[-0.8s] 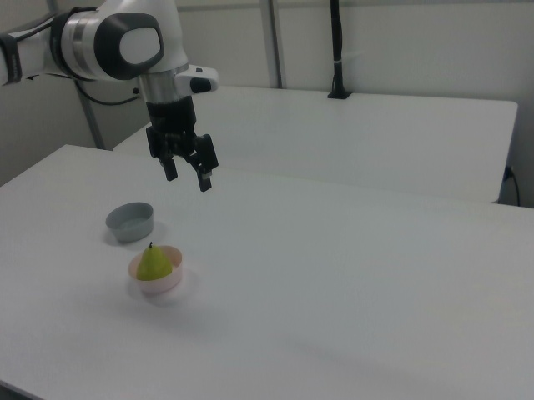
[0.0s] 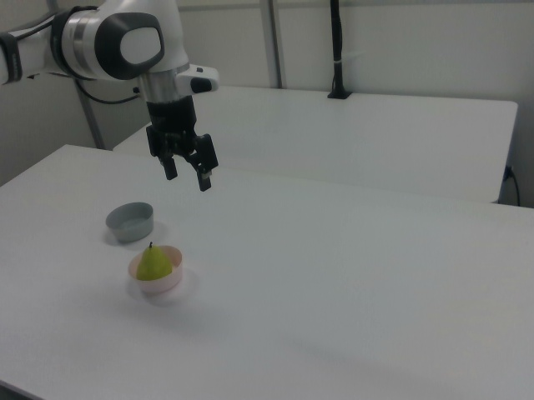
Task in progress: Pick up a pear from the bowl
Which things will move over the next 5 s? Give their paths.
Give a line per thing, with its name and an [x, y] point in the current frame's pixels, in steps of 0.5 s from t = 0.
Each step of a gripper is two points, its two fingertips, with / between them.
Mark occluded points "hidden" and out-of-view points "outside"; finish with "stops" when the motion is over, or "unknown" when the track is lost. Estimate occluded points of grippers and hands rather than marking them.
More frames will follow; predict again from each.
green pear: [154, 267] [154, 267] [154, 267] [154, 267] [154, 267] [154, 267] [154, 267] [153, 267] [151, 267] [148, 256] [144, 242]
gripper: [206, 189]/[175, 179] [206, 189]/[175, 179] [204, 189]/[173, 179] [178, 182]/[145, 175] [155, 183]/[119, 180] [161, 212]/[124, 209] [166, 243]/[130, 241] [163, 261]/[129, 261] [167, 269]/[137, 269] [167, 271]/[140, 271] [162, 252]/[135, 252]

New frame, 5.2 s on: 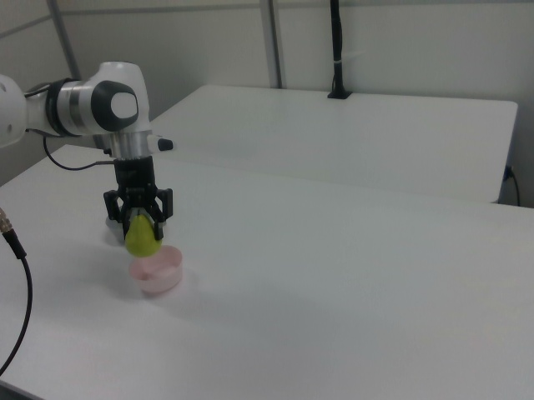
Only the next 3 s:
green pear: [143, 236] [177, 244] [212, 253] [223, 265] [229, 278] stops
gripper: [159, 240]/[131, 240] [177, 238]/[149, 237] [234, 256]/[205, 252] [241, 273]/[214, 270] [245, 282]/[215, 278] [250, 262]/[213, 257] [229, 204]/[196, 198]

